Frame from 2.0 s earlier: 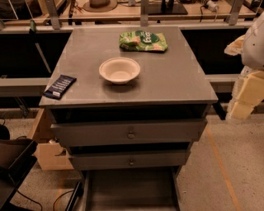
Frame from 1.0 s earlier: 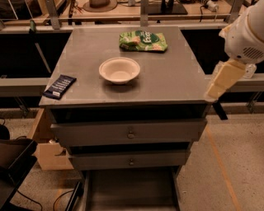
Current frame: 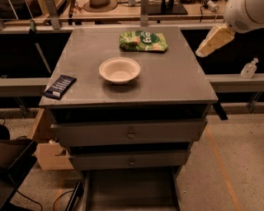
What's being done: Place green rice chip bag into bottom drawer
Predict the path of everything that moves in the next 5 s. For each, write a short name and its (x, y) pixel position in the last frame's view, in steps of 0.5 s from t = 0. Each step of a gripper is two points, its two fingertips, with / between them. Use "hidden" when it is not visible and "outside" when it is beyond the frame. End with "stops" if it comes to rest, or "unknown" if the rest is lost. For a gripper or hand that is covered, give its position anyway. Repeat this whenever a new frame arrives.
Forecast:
robot gripper: (200, 56)/(198, 52) (196, 56)/(194, 52) (184, 55)/(182, 51) (157, 53)/(156, 49) (138, 51)/(137, 47) (128, 51)/(128, 46) (119, 52)/(119, 46) (118, 52)/(120, 45) (118, 53)/(120, 44) (121, 46)/(122, 41) (123, 41)/(125, 38)

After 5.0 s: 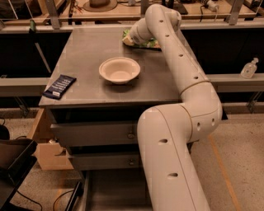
green rice chip bag: (146, 40) (145, 38) (142, 32) hidden hidden hidden (199, 2) (194, 3) (186, 6) (169, 32) (143, 76)
robot gripper: (123, 41)/(125, 38) (122, 39)/(124, 36) (120, 30)/(121, 27) outside outside outside outside outside outside (137, 18)/(145, 13) (111, 70)/(122, 54)

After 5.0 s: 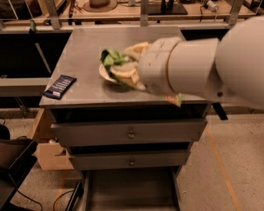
green rice chip bag: (143, 76) (162, 121) (207, 159) (192, 168) (172, 177) (161, 178) (156, 178) (147, 181) (138, 185) (131, 188) (130, 189)
robot gripper: (111, 70)/(122, 54) (136, 114)/(144, 99) (189, 147)/(196, 135) (174, 157)/(180, 146) (157, 169)/(163, 158) (148, 171)/(153, 162) (144, 171)/(148, 163) (136, 175)/(140, 167) (126, 180)/(130, 173) (120, 184)/(123, 177) (119, 185)/(123, 177)

